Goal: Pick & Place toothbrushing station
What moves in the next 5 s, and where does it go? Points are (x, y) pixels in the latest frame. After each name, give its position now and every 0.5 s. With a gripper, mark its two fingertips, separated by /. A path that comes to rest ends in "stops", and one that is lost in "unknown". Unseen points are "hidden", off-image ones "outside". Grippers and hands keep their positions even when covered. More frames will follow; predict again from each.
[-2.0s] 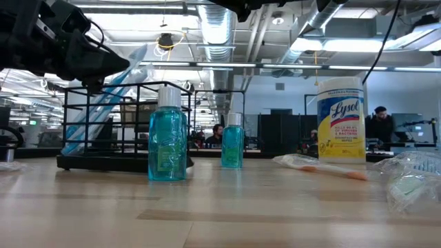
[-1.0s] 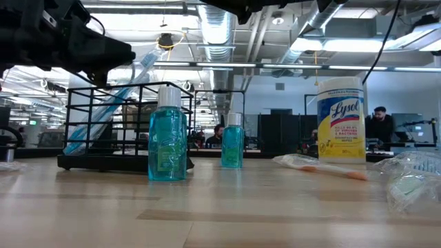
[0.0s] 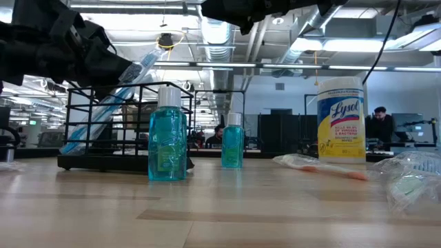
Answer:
wrapped blue toothbrush: (112, 101) (112, 101) (112, 102) (115, 101) (118, 101) (122, 98) (123, 94) (123, 91) (123, 89) (123, 87) (123, 82)
wrapped blue toothbrush: (109, 109) (109, 109) (109, 109) (112, 108) (116, 107) (121, 105) (125, 101) (126, 99) (126, 97) (126, 96) (124, 93)
robot's left gripper: (143, 76)/(140, 69) (143, 83)/(141, 76) (145, 89)/(143, 79) (147, 82)/(144, 73) (149, 75)/(149, 75) (153, 66)/(153, 66) (153, 52)/(153, 52) (150, 47)/(150, 47) (140, 46)/(140, 46) (134, 40)/(134, 39) (133, 35)/(133, 35)

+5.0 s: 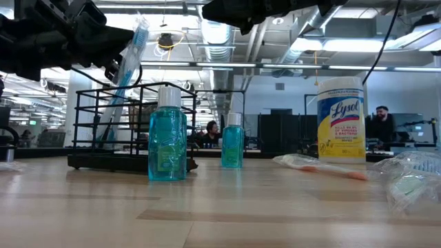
robot's left gripper: (133, 35)/(133, 35) (134, 37)/(131, 33) (133, 17)/(123, 4) (132, 17)/(125, 8) (151, 55)/(149, 49) (142, 90)/(144, 87) (128, 123)/(134, 119) (114, 138)/(128, 133) (116, 140)/(128, 137) (115, 144)/(127, 142) (116, 150)/(126, 150)

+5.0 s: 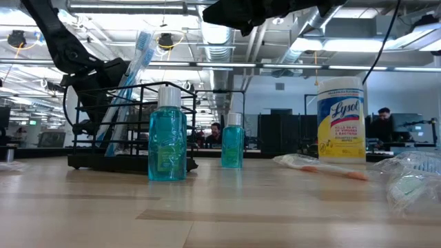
wrapped purple toothbrush: hidden hidden hidden (138, 130) (147, 97) (157, 65) (176, 58) (194, 52) (207, 47) (210, 43) (205, 41)
robot's left gripper: (116, 150)/(126, 150) (118, 151)/(124, 151) (122, 150)/(122, 150) (138, 113)/(138, 113) (146, 75)/(146, 75) (157, 31)/(157, 31) (186, 6)/(186, 6) (205, 2)/(205, 2) outside outside outside
robot's right gripper: (203, 15)/(203, 18) (203, 15)/(203, 18) (203, 15)/(203, 18) (203, 15)/(203, 18) (203, 18)/(203, 21) (202, 19)/(203, 22) (204, 25)/(205, 30) (202, 17)/(205, 26) (202, 18)/(205, 25) (202, 14)/(203, 18) (202, 14)/(202, 14)

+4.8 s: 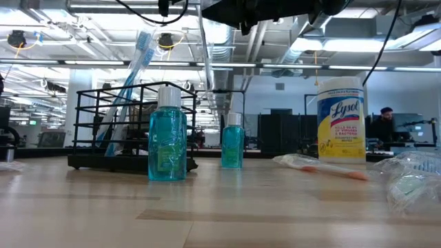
wrapped purple toothbrush: (206, 44) (203, 37) (196, 17) (192, 7) (191, 6) (190, 7) (187, 8) (174, 4) (149, 3) (121, 5) (109, 12)
robot's left gripper: outside outside outside (182, 4)/outside (192, 2)/outside outside outside outside outside outside (115, 2)/outside
robot's right gripper: (202, 14)/(202, 14) (200, 7)/(200, 7) outside outside outside outside outside outside stops

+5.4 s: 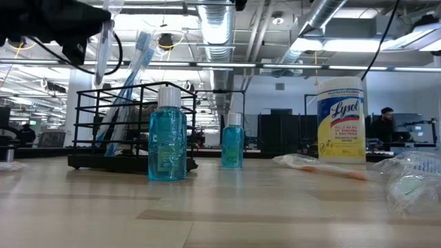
wrapped purple toothbrush: (106, 30) (107, 47) (108, 61) (109, 68) (110, 86) (110, 93) stops
robot's left gripper: (111, 20)/(110, 18) (110, 37)/(109, 35) (114, 52)/(113, 50) (114, 59)/(112, 55) (115, 58)/(112, 53) (112, 34)/(108, 28) outside outside outside outside outside

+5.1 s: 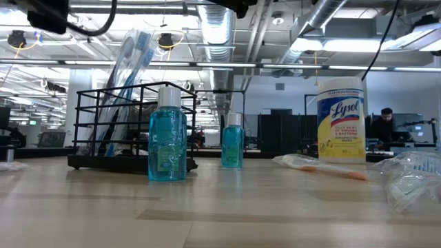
toothbrush in clear wrapper: (6, 166) (6, 166) (6, 166) (6, 166) (6, 166) (6, 166) (4, 167) (4, 151) (7, 81) hidden hidden

